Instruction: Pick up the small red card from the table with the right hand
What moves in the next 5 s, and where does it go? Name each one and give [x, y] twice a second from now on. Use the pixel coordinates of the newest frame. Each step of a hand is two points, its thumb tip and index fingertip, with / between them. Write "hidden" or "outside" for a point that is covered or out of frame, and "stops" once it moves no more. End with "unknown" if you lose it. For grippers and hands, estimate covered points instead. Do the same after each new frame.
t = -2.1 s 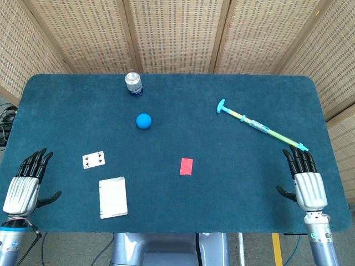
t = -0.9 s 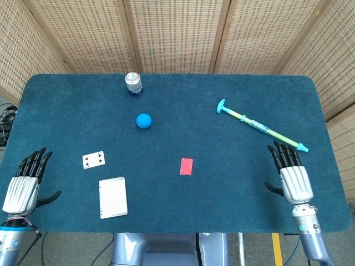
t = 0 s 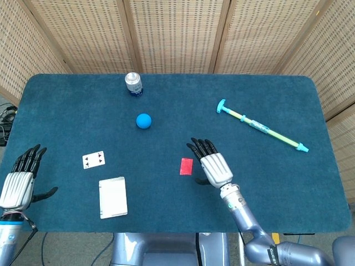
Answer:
right robot hand: [196, 180]/[187, 144] [184, 177]/[177, 144] [184, 176]/[179, 145] [184, 175]/[180, 146] [184, 173]/[179, 145] [189, 170]/[180, 145] [190, 170]/[180, 146] [185, 178]/[179, 149] [185, 178]/[180, 148] [184, 176]/[179, 147] [184, 172]/[179, 150]

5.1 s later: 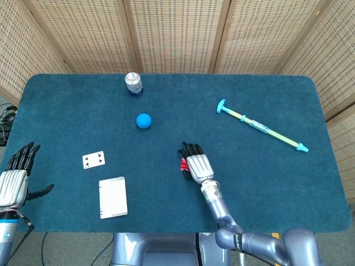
small red card: [186, 165] [186, 165] [186, 165] [186, 164] [186, 164] [185, 163] [186, 163] [185, 162] [185, 156] [184, 149] [189, 151]
right robot hand: [184, 171]/[179, 151] [185, 170]/[184, 165] [185, 170]/[185, 167] [185, 169]/[185, 167] [184, 169]/[184, 166] [184, 168]/[184, 166] [185, 168]/[185, 165] [185, 165]/[185, 162] [185, 158]/[185, 155] [184, 147]/[184, 143] [190, 148]/[190, 143]

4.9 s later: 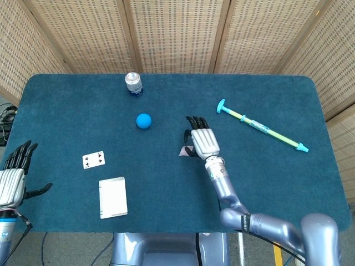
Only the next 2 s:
small red card: [186, 151] [202, 151] [214, 158] [222, 175] [224, 188]
left robot hand: [52, 183]/[37, 144] [54, 186]/[39, 146] [55, 188]/[40, 149] [57, 191]/[43, 151] [58, 192]/[45, 152]
right robot hand: [186, 148]/[186, 142] [205, 149]/[205, 145] [219, 157]/[220, 154] [230, 173]/[231, 170] [234, 186]/[235, 183]

